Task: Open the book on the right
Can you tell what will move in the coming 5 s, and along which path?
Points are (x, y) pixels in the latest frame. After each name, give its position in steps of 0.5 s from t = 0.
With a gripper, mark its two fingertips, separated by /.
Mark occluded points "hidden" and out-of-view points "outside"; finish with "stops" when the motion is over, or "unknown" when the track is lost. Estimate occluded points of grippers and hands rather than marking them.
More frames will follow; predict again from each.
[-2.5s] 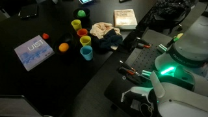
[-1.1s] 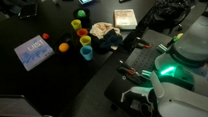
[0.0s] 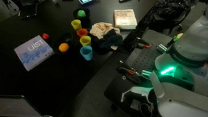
thick book with tan cover: (125, 19) (125, 19) (125, 19) (125, 19) (125, 19) (125, 19) (125, 19) (125, 17) (124, 17) (124, 18) (120, 17)
gripper: (139, 1)/(127, 2) (139, 9)/(129, 11) (142, 13)/(132, 13) (138, 15)/(129, 14) (137, 16)/(128, 15) (135, 18)/(126, 17) (134, 16)/(125, 15) (134, 12)/(125, 12) (129, 3)/(119, 4) outside/(107, 0) (110, 5)/(100, 10)

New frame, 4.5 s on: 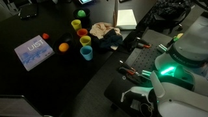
thick book with tan cover: (124, 18) (121, 17) (117, 19) stops
gripper: outside/(108, 0) (110, 4)/(100, 9) (112, 9)/(101, 13) (123, 2)/(112, 5) (122, 3)/(111, 6) (119, 1)/(108, 1) (127, 6)/(118, 5) (135, 3)/(126, 3) (136, 7)/(127, 5) (138, 11)/(129, 9) (137, 15)/(128, 13)

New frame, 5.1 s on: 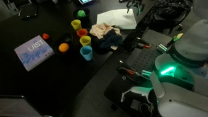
gripper: (137, 16)/(128, 14) (136, 16)/(128, 14) (135, 17)/(127, 14) (135, 18)/(126, 15) (135, 18)/(126, 14) (135, 17)/(126, 14) (134, 17)/(125, 14) (130, 17)/(121, 14) (126, 13)/(117, 11) (123, 12)/(114, 10) (118, 15)/(109, 14)

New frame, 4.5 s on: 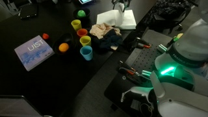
gripper: (123, 12)/(114, 10) (119, 15)/(110, 13) (113, 16)/(104, 15) (110, 18)/(101, 17) (107, 20)/(98, 20) (102, 23)/(93, 22) (100, 21)/(91, 20) (101, 20)/(92, 19) (101, 17)/(92, 16) (106, 14)/(97, 14) (110, 12)/(101, 14)

